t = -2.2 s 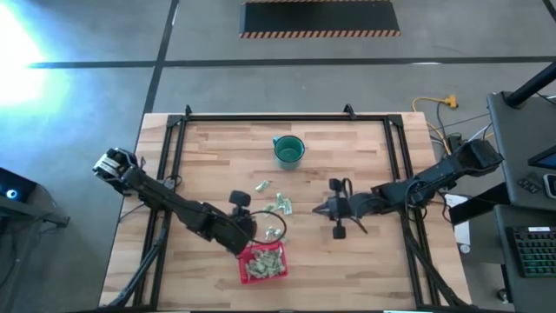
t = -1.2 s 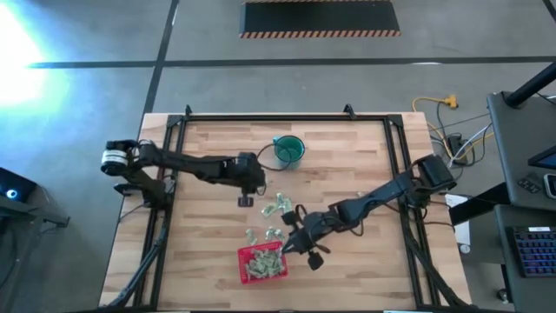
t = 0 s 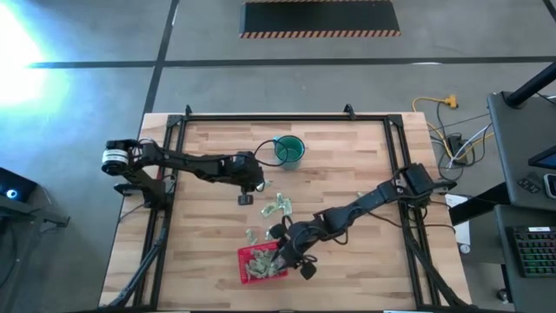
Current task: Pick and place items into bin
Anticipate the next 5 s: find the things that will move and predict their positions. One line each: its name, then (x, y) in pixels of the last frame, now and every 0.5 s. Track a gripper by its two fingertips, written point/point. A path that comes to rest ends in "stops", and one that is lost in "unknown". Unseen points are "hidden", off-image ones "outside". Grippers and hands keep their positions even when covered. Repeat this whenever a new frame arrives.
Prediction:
small pale green wrapper: (263, 185) (263, 185) (263, 185) (263, 185) (263, 185) (258, 197) (253, 245) (257, 256) (259, 263) stops
small pale green wrapper: (362, 197) (362, 197) (362, 197) (362, 197) hidden hidden hidden hidden hidden hidden (339, 203)
robot's left gripper: (258, 178)/(259, 183) (258, 181)/(259, 185) (260, 183)/(260, 187) (258, 186)/(258, 190) (258, 187)/(258, 187) (256, 198)/(256, 198) (243, 254)/(243, 254) (249, 265)/(249, 265) (259, 258)/(258, 259) (257, 261)/(252, 267) (253, 250)/(249, 257)
robot's right gripper: (277, 270)/(272, 263) (291, 265)/(285, 256) (315, 218)/(315, 209) (334, 203)/(336, 196) (351, 195)/(353, 190) (353, 199)/(357, 192) (359, 198)/(364, 190) (360, 198)/(365, 190) (359, 197)/(365, 190) (360, 196)/(365, 190) (350, 197)/(350, 197)

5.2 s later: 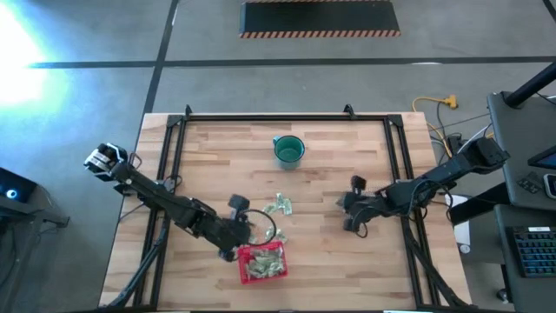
small pale green wrapper: (339, 203) (312, 219) (290, 246) (273, 265) stops
small pale green wrapper: (280, 201) (280, 201) (280, 201) (280, 201) (280, 201) (280, 201) (280, 201) (280, 201) (278, 203) (272, 214) (265, 236)
robot's left gripper: (254, 226)/(252, 234) (254, 197)/(254, 204) (266, 193)/(265, 200) (270, 191)/(268, 198) (270, 191)/(269, 198) (270, 189)/(268, 195) (279, 189)/(277, 195) (282, 192)/(279, 198) (279, 195)/(279, 196) (279, 194)/(279, 194) (263, 242)/(263, 242)
robot's right gripper: (337, 203)/(337, 203) (314, 216)/(314, 216) (289, 247)/(289, 247) (271, 264)/(271, 264) (275, 269)/(271, 263) (301, 246)/(297, 236) (315, 229)/(312, 220) (323, 221)/(321, 213) (323, 219)/(321, 211) (323, 219)/(322, 213) (317, 221)/(316, 217)

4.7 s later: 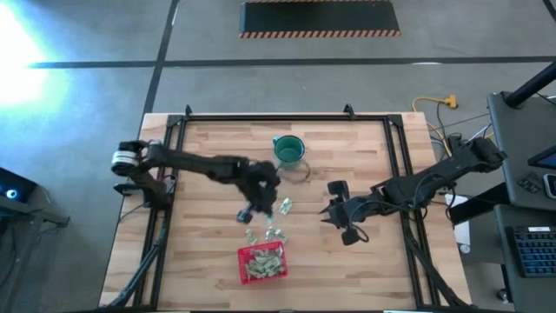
small pale green wrapper: (269, 218) (263, 248) (264, 255) stops
small pale green wrapper: (285, 206) (285, 206) (285, 206) (285, 206) (285, 207) (284, 207) (284, 208) (286, 211) (286, 217) (282, 239) (287, 260)
robot's left gripper: (271, 214)/(271, 214) (264, 246)/(264, 246) (265, 242)/(263, 247) (268, 240)/(264, 249) (261, 221)/(259, 231) (257, 219)/(256, 229) (256, 219)/(255, 228) (256, 219)/(255, 228) (256, 219)/(254, 228) (256, 218)/(254, 228) (247, 206)/(247, 215)
robot's right gripper: (322, 220)/(320, 215) (316, 222)/(314, 218) (309, 222)/(308, 218) (303, 214)/(302, 208) (292, 213)/(289, 203) (287, 217)/(284, 208) (286, 212)/(286, 211) (288, 213)/(288, 213) (288, 217)/(288, 217) (284, 230)/(284, 230) (284, 258)/(284, 258)

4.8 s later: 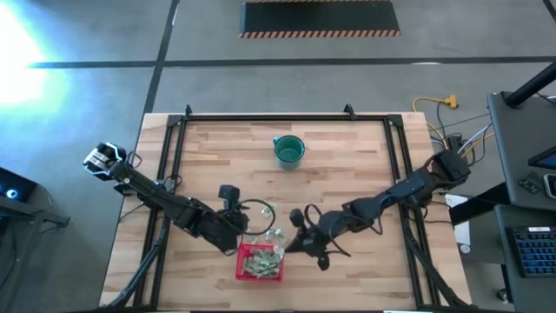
small pale green wrapper: (280, 251) (294, 270) (294, 270) (293, 270) (293, 271) (292, 272) (293, 270) (294, 266) (288, 262) (280, 258) (274, 256)
robot's right gripper: (285, 251)/(285, 251) (278, 262)/(278, 262) (294, 266)/(294, 265) (298, 270)/(292, 262) (299, 275)/(293, 266) (299, 274)/(293, 266) (297, 268)/(296, 267) (300, 262)/(300, 262) (295, 248)/(295, 248) (282, 246)/(282, 246) (275, 257)/(275, 257)

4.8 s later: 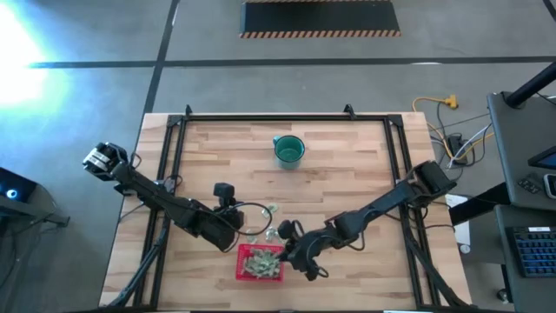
small pale green wrapper: (269, 210) (269, 210) (269, 210) (269, 210) (269, 210) (269, 210) (269, 210) (271, 209) (273, 204) (269, 216) (265, 233)
robot's left gripper: (243, 202)/(243, 211) (243, 202)/(243, 211) (246, 204)/(246, 213) (261, 210)/(260, 216) (265, 204)/(263, 210) (265, 201)/(264, 207) (268, 204)/(266, 209) (270, 206)/(268, 213) (270, 203)/(270, 204) (269, 207)/(269, 207) (255, 252)/(255, 252)
robot's right gripper: (277, 258)/(276, 258) (276, 258)/(275, 256) (283, 250)/(280, 242) (312, 247)/(309, 240) (318, 229)/(316, 223) (320, 214)/(319, 207) (320, 218)/(320, 211) (320, 218)/(320, 212) (319, 218)/(319, 212) stops

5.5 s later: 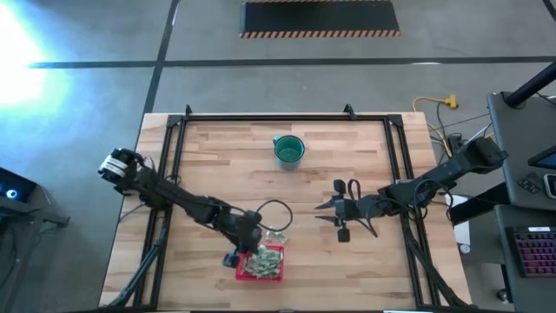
small pale green wrapper: (270, 234) (270, 234) (270, 234) (270, 233) (270, 232) (270, 232) (269, 232) (268, 232) (274, 224) (277, 209) (277, 209)
small pale green wrapper: (281, 237) (281, 237) (281, 237) (281, 237) (281, 237) (281, 237) (281, 238) (280, 237) (282, 226) (295, 207) (288, 206)
robot's left gripper: (257, 252)/(257, 252) (259, 248)/(255, 259) (252, 252)/(246, 265) (242, 245)/(239, 259) (238, 254)/(234, 268) (241, 255)/(237, 269) (247, 225)/(244, 241) (245, 222)/(243, 238) (245, 223)/(243, 238) (245, 222)/(243, 238) (245, 217)/(244, 233)
robot's right gripper: (315, 216)/(315, 210) (306, 219)/(306, 213) (292, 227)/(291, 221) (293, 227)/(292, 221) (293, 227)/(292, 221) (283, 235)/(281, 226) (274, 235)/(272, 226) (273, 232)/(272, 229) (278, 220)/(278, 220) (295, 200)/(295, 200) (284, 201)/(284, 201)

